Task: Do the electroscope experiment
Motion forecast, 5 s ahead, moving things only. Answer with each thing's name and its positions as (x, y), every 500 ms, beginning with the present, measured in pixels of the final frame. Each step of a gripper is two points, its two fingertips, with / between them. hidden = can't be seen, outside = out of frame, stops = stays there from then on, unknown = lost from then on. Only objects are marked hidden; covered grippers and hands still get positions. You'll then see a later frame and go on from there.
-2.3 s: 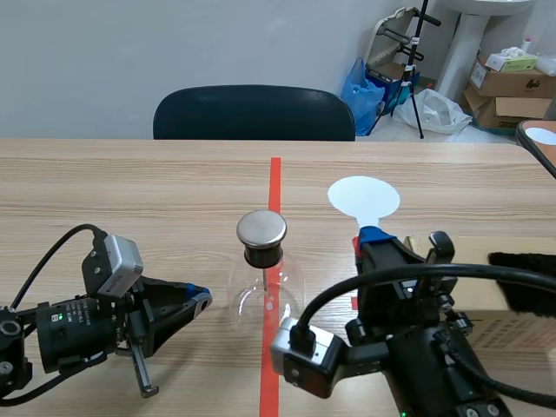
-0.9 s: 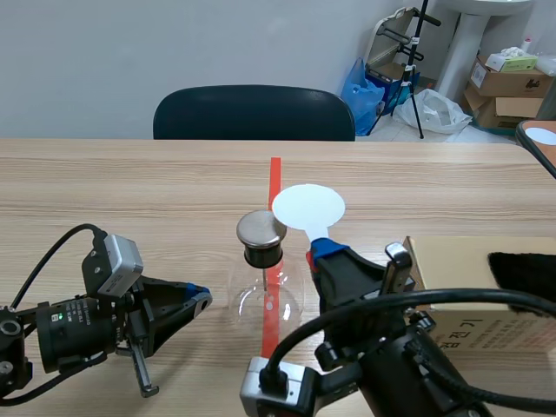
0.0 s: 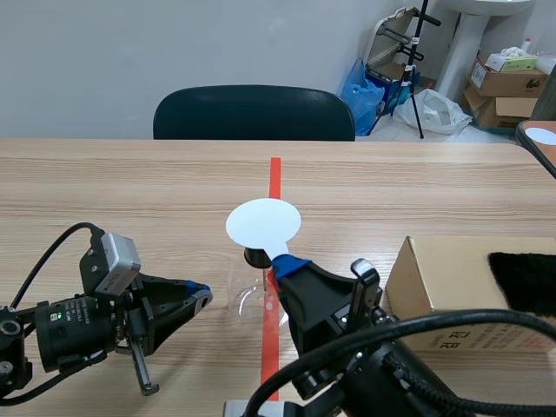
white paddle with red-taped handle: (268, 236) (268, 236) (335, 219) (386, 208) (373, 211) (298, 224) (273, 235) (273, 235) (304, 223) (355, 214) (407, 208)
robot's right gripper: (283, 276)/(283, 274) (283, 276)/(283, 274) (329, 255)/(329, 253) (394, 242)/(395, 241) (380, 243)/(380, 242) (309, 262)/(309, 261) (287, 273)/(287, 272) (287, 273)/(287, 272) (298, 267)/(298, 266) (362, 246)/(362, 245) (405, 241)/(405, 240)

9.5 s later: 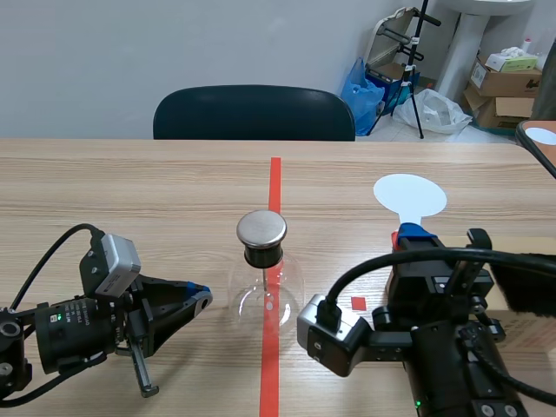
white paddle with red-taped handle: (410, 208) (412, 200) (417, 219) (453, 255) (456, 267) (459, 280) (462, 293) stops
robot's left gripper: (211, 296)/(211, 296) (211, 296)/(211, 296) (211, 296)/(211, 296) (158, 309)/(158, 309) (101, 274)/(120, 347) (102, 279)/outside (101, 277)/outside (101, 274)/outside stops
robot's right gripper: (404, 241)/(405, 240) (406, 234)/(407, 232) (419, 258)/(420, 257) (461, 293)/(462, 291) (493, 327)/(493, 326) (490, 332)/(491, 331) (474, 333)/(475, 332) (479, 332)/(480, 331) (466, 353)/(495, 306) (462, 360)/(502, 295) (462, 360)/(502, 295)

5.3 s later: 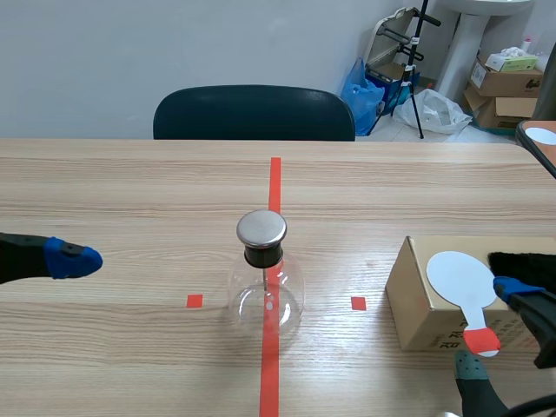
robot's left gripper: (101, 273)/outside (101, 273)/outside (102, 274)/outside (102, 276)/outside (102, 275)/outside (102, 275)/outside (102, 275)/outside (103, 281)/outside (96, 249)/(124, 378) (57, 163)/(116, 216) (49, 167)/(112, 208)
robot's right gripper: (462, 360)/(502, 295) (462, 360)/(502, 295) (462, 360)/(502, 295) (462, 360)/(502, 295) (462, 360)/(502, 295) (462, 360)/(502, 295) (460, 361)/(499, 296) (463, 364)/(502, 298) outside (480, 404)/outside (425, 277)/(502, 192)

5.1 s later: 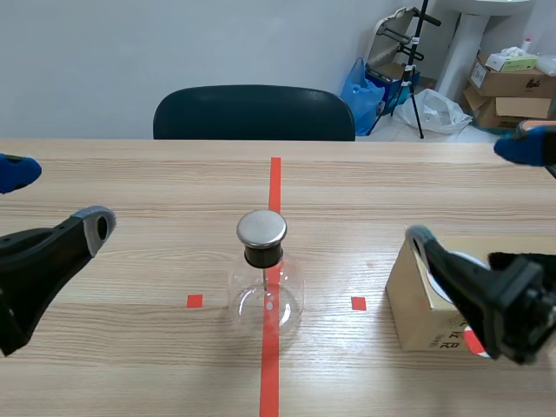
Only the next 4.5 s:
robot's left gripper: (42, 171)/(108, 212) (49, 211)/(124, 265) (49, 211)/(126, 266) (51, 214)/(127, 272) stops
robot's right gripper: (415, 239)/(493, 159) (345, 254)/(417, 177) (343, 268)/(414, 187) stops

